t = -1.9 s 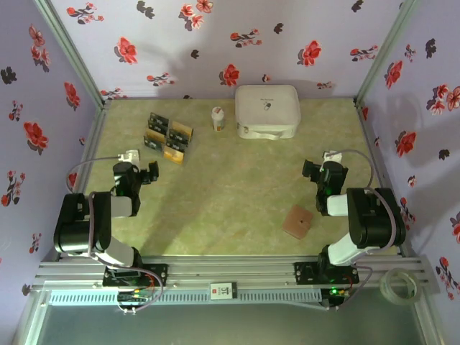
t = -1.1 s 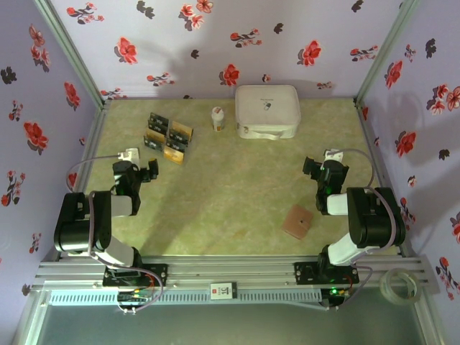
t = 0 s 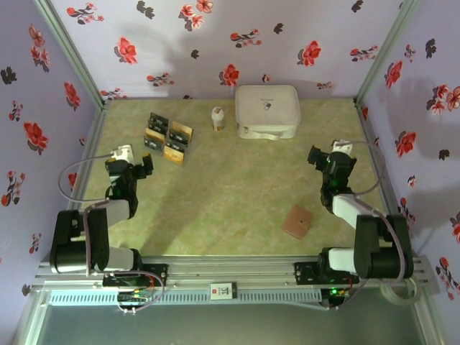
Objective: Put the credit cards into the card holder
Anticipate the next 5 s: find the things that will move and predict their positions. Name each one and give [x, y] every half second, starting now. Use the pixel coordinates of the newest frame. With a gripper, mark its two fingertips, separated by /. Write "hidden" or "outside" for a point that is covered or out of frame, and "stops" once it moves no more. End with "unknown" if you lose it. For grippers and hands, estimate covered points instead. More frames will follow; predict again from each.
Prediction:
brown leather card holder: [298, 221] [298, 221] [298, 221] [298, 221] [288, 218] [274, 213] [246, 200] [241, 197] stops
robot's left gripper: [118, 158]/[144, 154] [121, 148]/[146, 136] [165, 170]/[191, 167] [180, 167]/[207, 167] [185, 170]/[211, 171] [185, 171]/[211, 171] [183, 170]/[210, 170] [183, 179]/[208, 177] [196, 183]/[220, 181] [204, 183]/[228, 185] [204, 186]/[227, 190]
robot's right gripper: [319, 147]/[344, 155] [316, 152]/[334, 167] [306, 200]/[324, 215] [295, 215]/[314, 228] [282, 213]/[299, 225] [265, 208]/[285, 217] [243, 179]/[262, 188] [251, 196]/[263, 201] [246, 195]/[255, 200] [248, 197]/[257, 202] [245, 198]/[253, 203]

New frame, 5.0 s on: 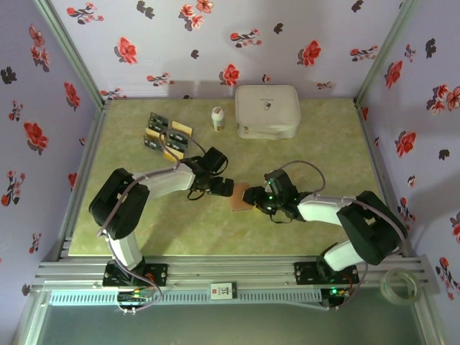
brown leather card holder: [241, 197] [239, 197] [239, 193] [232, 163] [226, 155] [221, 154] [221, 156] [220, 158] [215, 162] [217, 166] [217, 170]
robot's left gripper: [204, 186]/[227, 190] [205, 188]/[228, 193] [199, 178]/[223, 179] [200, 153]/[219, 143] [213, 148]/[225, 134] [218, 146]/[223, 137] [218, 147]/[221, 141] [218, 146]/[219, 145] [213, 150]/[214, 149] [214, 155]/[215, 154] [213, 156]/[214, 155]
robot's right gripper: [245, 198]/[253, 203] [245, 201]/[247, 202] [246, 195]/[246, 195] [240, 166]/[240, 166] [233, 158]/[233, 158] [229, 158]/[229, 158] [230, 161]/[230, 161] [230, 161]/[232, 165] [237, 162]/[249, 166] [219, 167]/[234, 169] [217, 166]/[230, 168]

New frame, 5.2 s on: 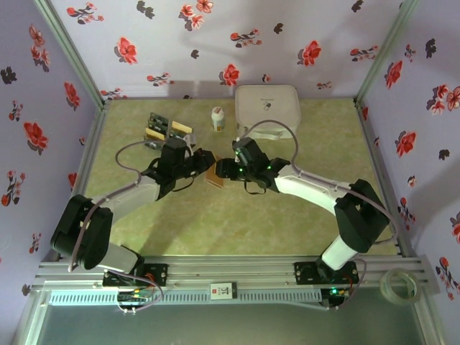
brown leather card holder: [216, 171] [218, 171] [218, 171] [218, 171] [218, 174] [222, 180] [225, 185] [225, 189] [229, 190] [231, 188] [232, 187]
robot's left gripper: [214, 157]/[215, 157] [215, 157]/[216, 156] [215, 157]/[216, 157] [215, 157]/[216, 156] [214, 160]/[217, 159] [214, 168]/[218, 166] [212, 173]/[219, 169] [211, 177]/[219, 173] [207, 183]/[217, 178] [211, 185]/[223, 182] [213, 185]/[226, 183]
robot's right gripper: [221, 168]/[232, 170] [257, 175]/[268, 178] [231, 165]/[239, 169] [231, 168]/[232, 168] [236, 168]/[236, 168] [237, 171]/[237, 171] [238, 169]/[238, 169] [237, 169]/[237, 169] [244, 171]/[244, 171] [254, 176]/[254, 176] [261, 180]/[261, 180]

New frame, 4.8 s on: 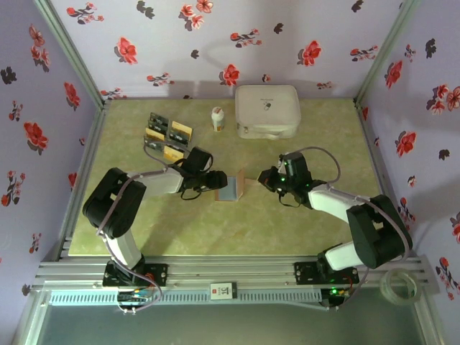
robot's left gripper: [212, 185]/[225, 182] [214, 185]/[226, 183] [218, 184]/[222, 183] [218, 183]/[222, 182] [217, 183]/[223, 182] [211, 175]/[219, 173] [214, 174]/[218, 173] [218, 172]/[218, 172] [220, 173]/[221, 173] [219, 174]/[219, 174] [211, 179]/[214, 178]
robot's right gripper: [259, 178]/[259, 178] [264, 182]/[264, 182] [262, 184]/[268, 189] [258, 172]/[262, 174] [244, 189]/[245, 190] [244, 190]/[245, 191] [244, 190]/[245, 190] [243, 189]/[244, 190] [240, 187]/[240, 188] [252, 183]/[252, 183] [240, 178]/[241, 179]

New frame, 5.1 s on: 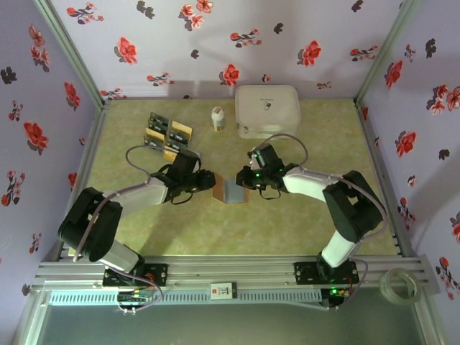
robot's left gripper: [208, 181]/[214, 180] [196, 184]/[207, 183] [196, 176]/[209, 177] [210, 172]/[224, 173] [195, 189]/[209, 192] [195, 190]/[209, 193] [205, 174]/[220, 176] [209, 183]/[219, 184] [206, 190]/[219, 192] [207, 193]/[222, 194] [211, 190]/[226, 191]

